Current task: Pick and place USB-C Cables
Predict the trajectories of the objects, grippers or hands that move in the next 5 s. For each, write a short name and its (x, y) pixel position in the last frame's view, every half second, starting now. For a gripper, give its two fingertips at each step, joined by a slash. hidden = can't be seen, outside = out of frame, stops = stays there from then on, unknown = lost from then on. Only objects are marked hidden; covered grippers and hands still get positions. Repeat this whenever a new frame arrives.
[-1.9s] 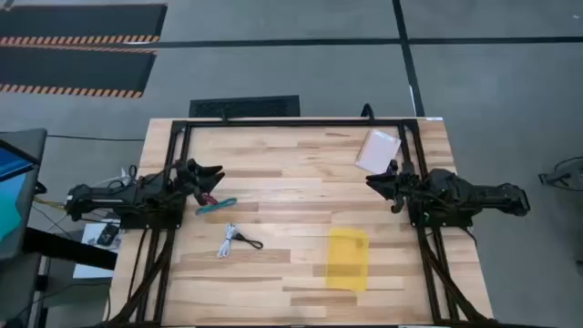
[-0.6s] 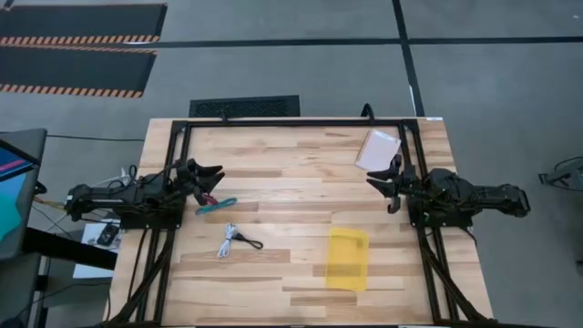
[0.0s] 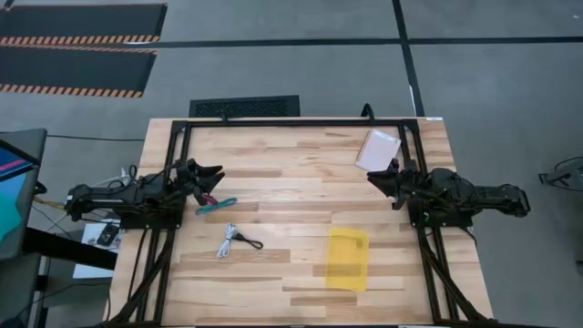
robot's left gripper: (222, 168)/(225, 174) (222, 168)/(225, 174) (219, 162)/(222, 167) (216, 158)/(219, 162) (228, 169)/(233, 181) (226, 177)/(230, 191) (215, 183)/(214, 197) (208, 189)/(207, 203) (210, 189)/(209, 202) (211, 189)/(210, 202) (207, 194)/(206, 204)

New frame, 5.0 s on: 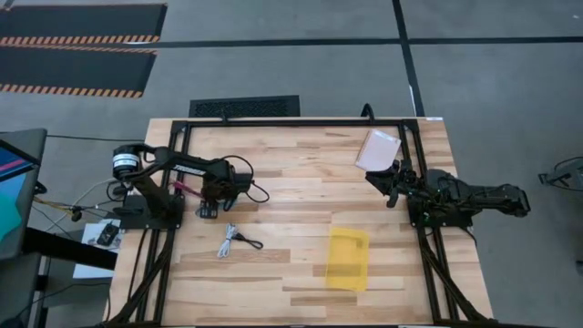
red bundled cable: (196, 193) (209, 186) (222, 179) (253, 163) (281, 147) (305, 145) (319, 164) (323, 175) (324, 186) stops
robot's left gripper: (208, 194)/(206, 203) (208, 196)/(208, 197) (225, 185)/(225, 185) (270, 160)/(270, 160) (296, 135)/(296, 135) (311, 140)/(311, 140) (323, 158)/(323, 158) (325, 171)/(325, 172) (327, 178)/(327, 179) (328, 175)/(328, 176) (328, 180)/(328, 181)
robot's right gripper: (365, 177)/(366, 173) (365, 177)/(366, 173) (365, 177)/(366, 173) (365, 177)/(366, 173) (365, 176)/(366, 172) (370, 166)/(372, 160) (365, 165)/(369, 155) (337, 187)/(340, 175) (336, 203)/(338, 188) (328, 203)/(331, 185) (319, 202)/(324, 183)

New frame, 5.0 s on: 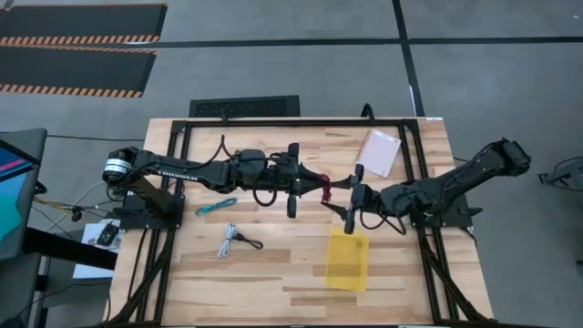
red bundled cable: (325, 187) (325, 188) (328, 183) (345, 158) (365, 168) (364, 215) (349, 208) (358, 210) (364, 242) (356, 242) (352, 246)
robot's left gripper: (328, 180)/(328, 181) (328, 182)/(328, 183) (324, 180)/(325, 183) (317, 189)/(319, 199) (304, 209)/(305, 219) (305, 214)/(304, 224) (313, 196)/(314, 206) (311, 192)/(312, 202) (311, 196)/(312, 206) (311, 199)/(313, 208) (311, 194)/(313, 204)
robot's right gripper: (319, 202)/(324, 183) (322, 193)/(323, 190) (324, 191)/(324, 191) (340, 160)/(340, 159) (369, 171)/(369, 171) (370, 227)/(371, 226) (336, 223)/(337, 222) (366, 213)/(367, 213) (372, 249)/(372, 247) (361, 232)/(360, 231) (356, 250)/(354, 250)

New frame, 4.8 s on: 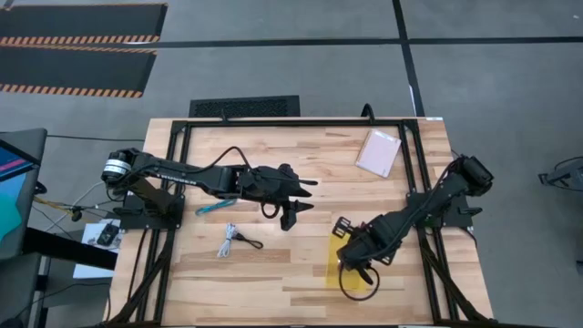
red bundled cable: (353, 241) (351, 253) (348, 265) (347, 261) (345, 258) (344, 251) stops
robot's left gripper: (311, 195)/(313, 204) (311, 198)/(313, 208) (311, 200)/(312, 210) (311, 201)/(311, 211) (311, 200)/(311, 211) (306, 200)/(307, 211) (305, 199)/(306, 209) (304, 202)/(305, 212) (277, 206)/(278, 216) (255, 218)/(257, 227) (252, 225)/(253, 235)
robot's right gripper: (356, 243)/(355, 242) (352, 266)/(350, 264) (351, 263)/(349, 261) (352, 256)/(350, 255) (348, 255)/(346, 253) (349, 247)/(348, 246) (351, 245)/(350, 244) (348, 248)/(341, 243) (339, 242)/(332, 229) (343, 243)/(340, 230) (344, 262)/(341, 248)

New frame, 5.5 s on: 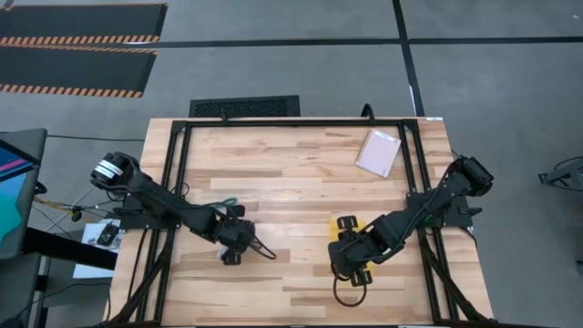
black bundled cable: (247, 241) (247, 241) (252, 239) (276, 221) (270, 216) (269, 215) (265, 211) (270, 215) (272, 216) (283, 206) (294, 197)
robot's left gripper: (248, 233)/(247, 243) (246, 237)/(246, 244) (253, 238)/(253, 238) (278, 221)/(278, 222) (270, 217)/(270, 217) (270, 217)/(270, 217) (265, 215)/(265, 216) (273, 217)/(273, 218) (273, 215)/(273, 216) (276, 213)/(278, 219) (273, 209)/(280, 224)
robot's right gripper: (341, 261)/(338, 248) (337, 264)/(334, 250) (329, 264)/(326, 250) (300, 245)/(299, 231) (276, 235)/(276, 220) (269, 231)/(268, 215) (272, 218)/(273, 202) (267, 225)/(267, 210) (268, 216)/(268, 215) (270, 211)/(270, 211) (320, 189)/(320, 189)

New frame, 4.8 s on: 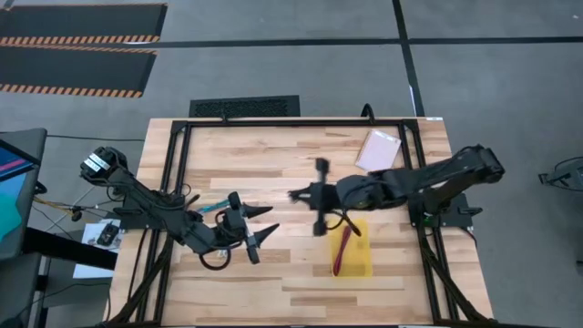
black bundled cable: (294, 197) hidden (364, 236) (357, 254) (354, 253) (354, 251) (354, 251) (354, 253) hidden hidden (353, 256)
robot's left gripper: (274, 208)/(280, 223) (272, 209)/(279, 224) (272, 210)/(278, 224) (271, 207)/(278, 221) (272, 202)/(279, 216) (272, 194)/(280, 207) (272, 194)/(280, 207) (274, 198)/(281, 211) (274, 198)/(281, 211) (275, 200)/(282, 214) (274, 204)/(281, 217)
robot's right gripper: (290, 194)/(290, 194) (353, 213)/(353, 213) (361, 244)/(361, 244) (353, 266)/(353, 266) (349, 266)/(349, 266) (351, 262)/(350, 262) (351, 261)/(349, 260) (349, 267)/(344, 263) (350, 268)/(340, 257) (349, 264)/(340, 252) (318, 262)/(310, 247)

